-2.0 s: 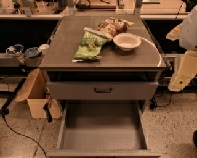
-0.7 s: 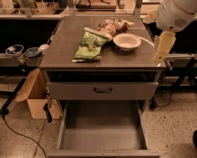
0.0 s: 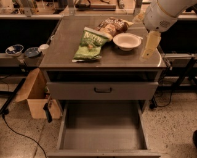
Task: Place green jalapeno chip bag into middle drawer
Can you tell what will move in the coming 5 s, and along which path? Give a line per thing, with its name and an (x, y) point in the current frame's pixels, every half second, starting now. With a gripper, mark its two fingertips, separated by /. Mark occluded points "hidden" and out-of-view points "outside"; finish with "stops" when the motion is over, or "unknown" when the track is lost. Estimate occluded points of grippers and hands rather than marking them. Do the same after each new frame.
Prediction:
green jalapeno chip bag: (90, 45) (90, 45) (90, 45) (90, 45) (90, 45) (90, 45) (90, 45) (90, 45) (90, 45) (86, 45) (84, 45)
robot gripper: (133, 21)/(142, 60) (131, 21)/(140, 60) (125, 19)/(135, 58) (115, 18)/(125, 54) (108, 16)/(118, 51) (100, 18)/(111, 51) (95, 23)/(105, 55) (94, 24)/(104, 55) (90, 26)/(100, 57) (86, 29)/(96, 56) (85, 31)/(93, 53)

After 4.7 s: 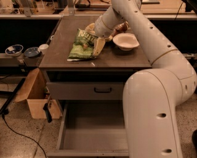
green jalapeno chip bag: (85, 45) (83, 45) (82, 45) (81, 45) (81, 45) (86, 45) (92, 49) (97, 56) (98, 59) (102, 64) (104, 70)
robot gripper: (85, 30)/(94, 56) (86, 32)/(92, 52) (86, 34)/(90, 48) (86, 36)/(89, 45) (86, 35)/(89, 45) (92, 34)/(95, 44) (97, 37)/(100, 47) (104, 44)/(106, 54) (106, 47)/(108, 58) (109, 52)/(111, 62) (112, 57)/(113, 68)

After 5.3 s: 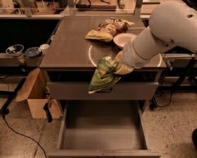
green jalapeno chip bag: (105, 74) (108, 83) (110, 91) (111, 97) (112, 99) (111, 102) (110, 109) (112, 119) (112, 125) (112, 129) (112, 128)
robot gripper: (113, 61)/(115, 73) (115, 72)/(116, 83) (116, 82)/(117, 92) (117, 90)/(118, 99) (117, 92)/(117, 101) (115, 96)/(116, 105) (114, 103)/(115, 112) (114, 113)/(115, 121) (114, 119)/(115, 127) (114, 123)/(115, 130) (114, 122)/(116, 130)

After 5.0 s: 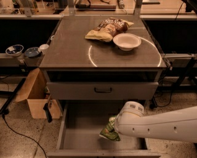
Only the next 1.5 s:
green jalapeno chip bag: (112, 128) (111, 130) (111, 131) (114, 137)
robot gripper: (114, 122)/(116, 130) (113, 123)/(114, 131) (113, 124)/(114, 131) (113, 120)/(114, 136)

